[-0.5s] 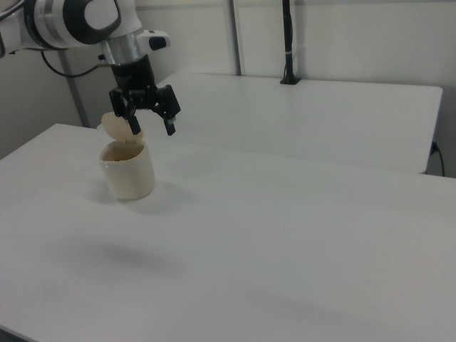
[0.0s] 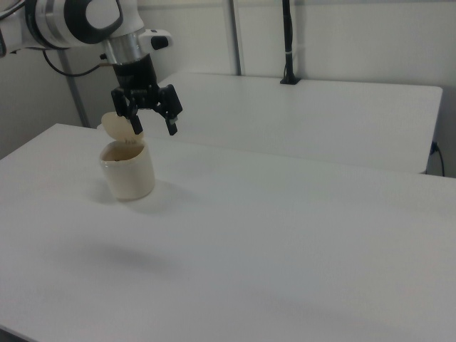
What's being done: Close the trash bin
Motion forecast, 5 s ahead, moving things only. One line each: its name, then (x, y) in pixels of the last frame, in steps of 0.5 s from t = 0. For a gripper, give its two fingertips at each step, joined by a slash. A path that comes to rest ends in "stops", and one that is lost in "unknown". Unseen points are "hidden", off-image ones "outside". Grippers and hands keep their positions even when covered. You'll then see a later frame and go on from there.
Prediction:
cream trash bin lid: (123, 127) (123, 127) (123, 127) (123, 127) (123, 127) (123, 127) (123, 131) (123, 139) (123, 146) stops
gripper: (174, 133)/(142, 133) (172, 135)/(145, 134) (159, 139)/(158, 139) (156, 128)/(156, 128) (136, 110)/(136, 110) (118, 104)/(117, 104) (119, 108)/(118, 108) (124, 129)/(124, 129) (124, 152)/(123, 153) (125, 155)/(124, 155) (142, 139)/(141, 139)

